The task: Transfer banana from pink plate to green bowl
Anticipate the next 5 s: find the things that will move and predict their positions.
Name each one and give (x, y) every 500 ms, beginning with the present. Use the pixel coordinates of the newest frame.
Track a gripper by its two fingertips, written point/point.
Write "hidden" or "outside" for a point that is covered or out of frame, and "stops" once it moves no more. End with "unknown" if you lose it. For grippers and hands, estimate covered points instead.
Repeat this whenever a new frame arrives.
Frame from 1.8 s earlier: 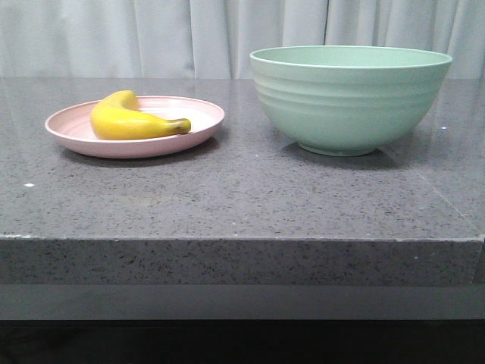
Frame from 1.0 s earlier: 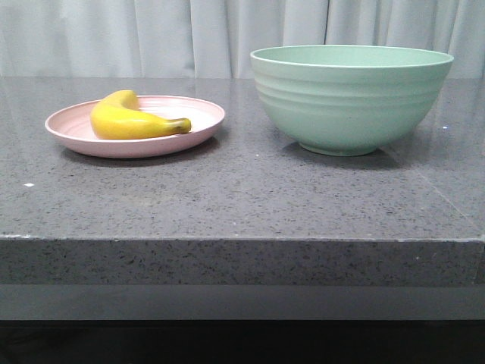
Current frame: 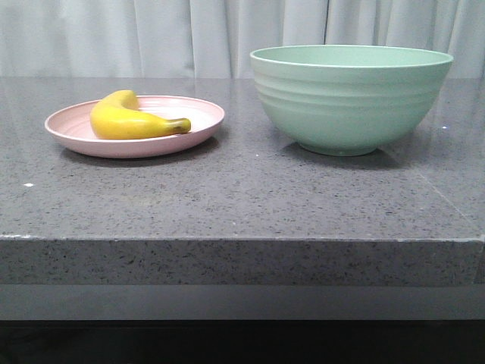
yellow banana: (132, 119) (132, 119) (132, 119) (132, 119) (132, 119) (132, 119) (132, 119) (130, 120) (127, 107) (124, 47) (65, 3)
robot's left gripper: outside outside outside outside (29, 35)/(79, 22) (75, 91)/(124, 86) (79, 118)/(128, 114) (77, 128)/(126, 126) (87, 128)/(117, 127) (93, 69)/(122, 67) outside

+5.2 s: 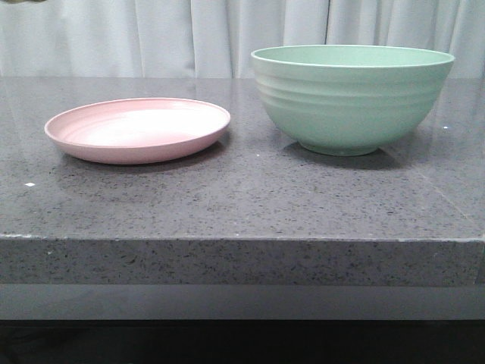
yellow banana: (24, 1) (26, 11) (27, 11) (28, 11) (29, 11) (29, 11) (72, 20) (175, 41) (275, 9) (336, 44) (343, 71)
robot's right gripper: outside outside outside outside outside outside outside outside outside outside outside/(379, 4)

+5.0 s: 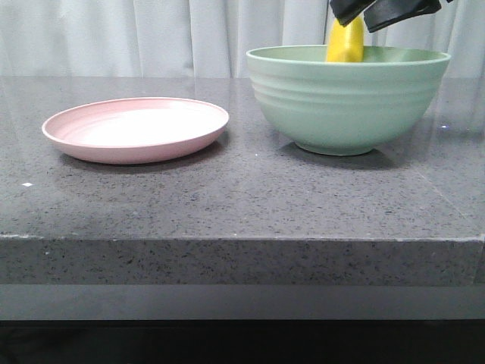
robot's right gripper: outside/(379, 3) outside outside outside outside outside stops

